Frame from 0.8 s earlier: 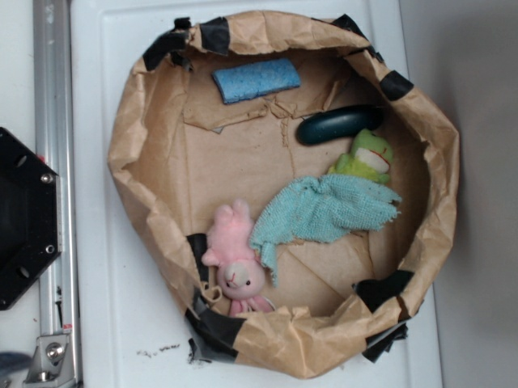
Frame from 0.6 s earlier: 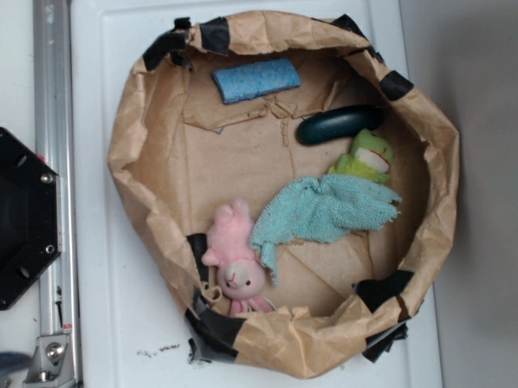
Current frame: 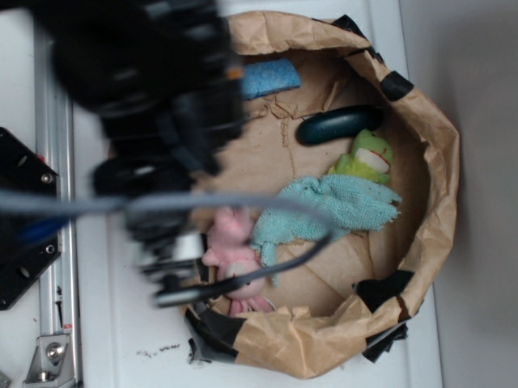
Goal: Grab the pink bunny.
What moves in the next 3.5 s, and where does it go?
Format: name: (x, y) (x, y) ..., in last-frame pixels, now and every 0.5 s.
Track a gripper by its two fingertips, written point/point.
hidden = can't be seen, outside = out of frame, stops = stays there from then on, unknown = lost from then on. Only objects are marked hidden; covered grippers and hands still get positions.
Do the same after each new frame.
pink plush bunny: (235, 257) (235, 257) hidden hidden hidden (255, 246) (283, 183) (288, 144)
teal cloth: (321, 213) (321, 213) (321, 213) (321, 213) (325, 211) (335, 200) (340, 163) (291, 171)
black robot gripper: (182, 251)/(150, 154) (308, 227)/(249, 152) (291, 253)/(238, 185) (273, 279)/(227, 219) (267, 292)/(228, 238) (280, 273)/(246, 224) (306, 206)/(261, 150) (298, 162)/(255, 105)

